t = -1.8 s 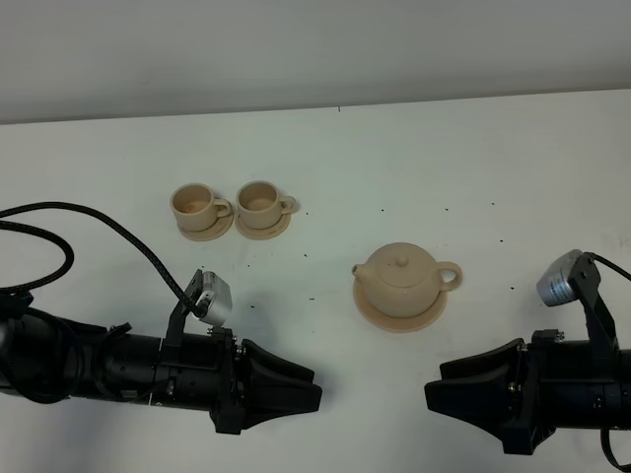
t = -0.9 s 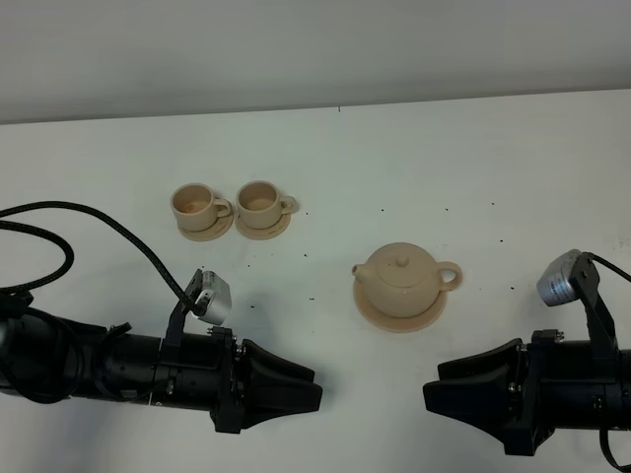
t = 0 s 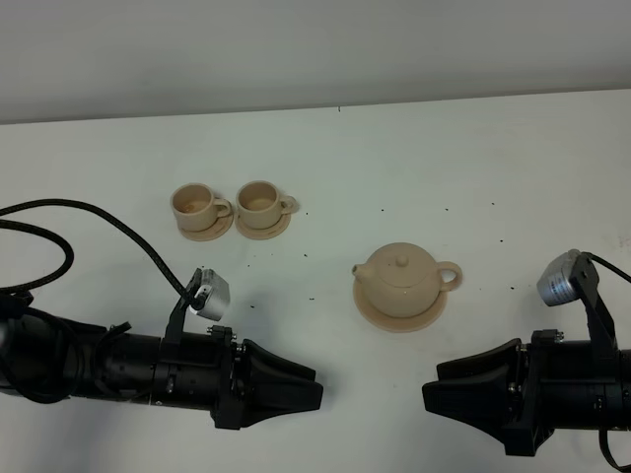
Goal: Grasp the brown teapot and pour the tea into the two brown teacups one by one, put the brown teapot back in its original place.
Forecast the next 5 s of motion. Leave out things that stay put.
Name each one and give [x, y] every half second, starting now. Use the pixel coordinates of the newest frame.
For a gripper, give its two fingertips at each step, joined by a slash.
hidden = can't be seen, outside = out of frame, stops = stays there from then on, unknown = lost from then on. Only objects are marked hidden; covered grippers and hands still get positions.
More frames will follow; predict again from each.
left gripper: [321, 396]/[314, 376] [322, 361]/[315, 347] [271, 302]/[264, 297] [126, 357]/[115, 365] [51, 444]/[41, 451] outside outside outside outside outside outside
right gripper: [424, 397]/[438, 372] [424, 397]/[438, 372] [424, 397]/[438, 372] [424, 397]/[438, 372] [424, 397]/[438, 372] [422, 367]/[438, 344] [436, 306]/[453, 286] [456, 240]/[472, 223] [451, 213]/[466, 198] [411, 244]/[422, 230] [418, 256]/[427, 243]

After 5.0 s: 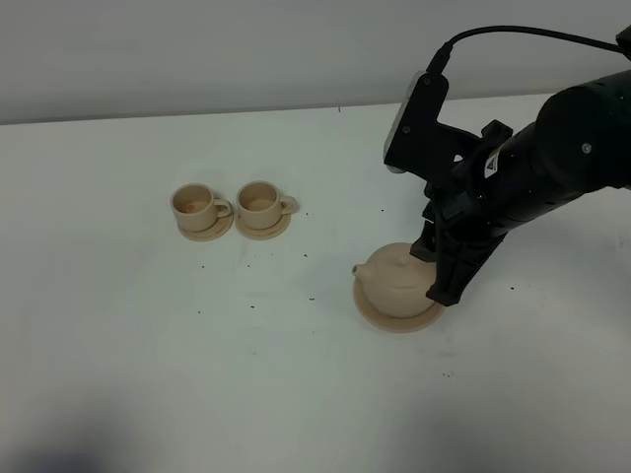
right gripper: [418, 256]/[427, 243] [426, 259]/[433, 243] [434, 263]/[439, 243] [441, 266]/[444, 242] [447, 275]/[444, 244] [449, 284]/[446, 259] [448, 285]/[445, 266] [446, 283]/[444, 269] stops

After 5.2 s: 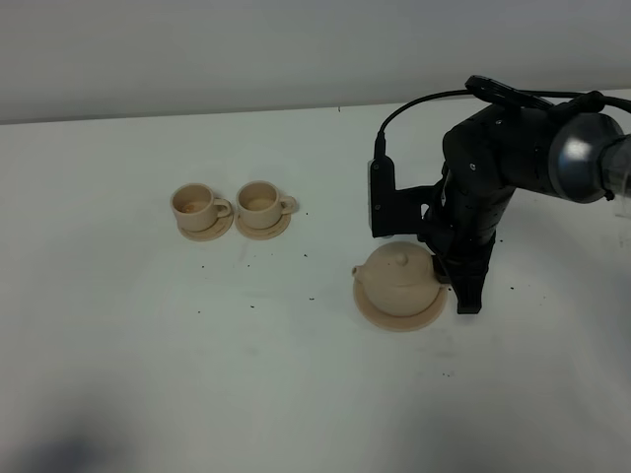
right gripper: [448, 279]/[447, 270] [449, 279]/[448, 270] [448, 277]/[447, 268] [447, 275]/[446, 266] [446, 272]/[445, 263] [446, 273]/[445, 264] [444, 276]/[442, 263] [447, 282]/[444, 263] [451, 286]/[448, 264] [454, 290]/[451, 264] [454, 291]/[450, 264]

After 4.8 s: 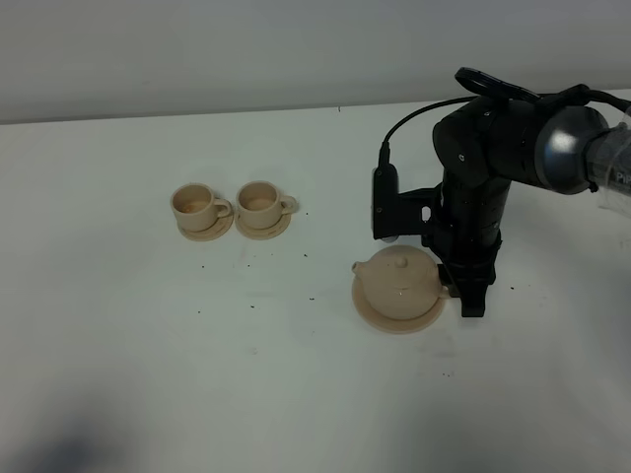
brown teapot: [402, 283] [402, 283] [402, 282] [403, 282] [403, 282] [402, 282] [399, 282] [393, 269] [394, 248] [382, 207] [347, 177]
right gripper: [456, 293]/[453, 264] [450, 288]/[447, 264] [446, 283]/[443, 265] [446, 281]/[444, 268] [446, 280]/[445, 270] [445, 281]/[444, 272] [442, 282]/[441, 273] [436, 271]/[436, 262] [434, 252]/[435, 244] [419, 215]/[422, 206] [384, 186]/[387, 177]

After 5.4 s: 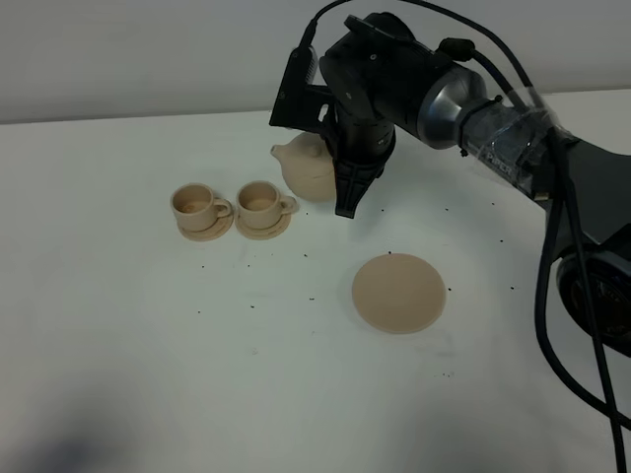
brown teapot: [317, 166] [313, 163] [310, 159] [309, 162] [307, 165] hidden hidden hidden hidden hidden [303, 169]
right gripper: [355, 174]/[357, 166] [353, 169]/[354, 160] [351, 163]/[351, 154] [349, 162]/[348, 154] [346, 162]/[344, 153] [343, 160]/[340, 151] [340, 158]/[337, 149] [337, 156]/[334, 147] [335, 156]/[331, 148] stops

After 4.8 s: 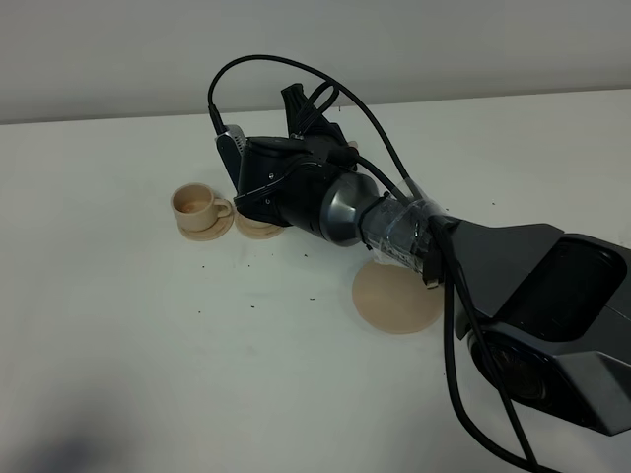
brown teapot: [304, 170] [302, 167] [301, 165] [300, 162] [299, 159] [299, 157] [299, 156] [300, 156] [300, 158] [301, 160] hidden
right gripper: [332, 157]/[328, 149] [331, 153]/[326, 145] [329, 150]/[325, 142] [327, 146]/[323, 139] [326, 142]/[320, 135] [324, 139]/[318, 132] [325, 137]/[319, 130] [325, 137]/[319, 130] [326, 141]/[321, 134] [328, 145]/[323, 137] [332, 134]/[328, 126]

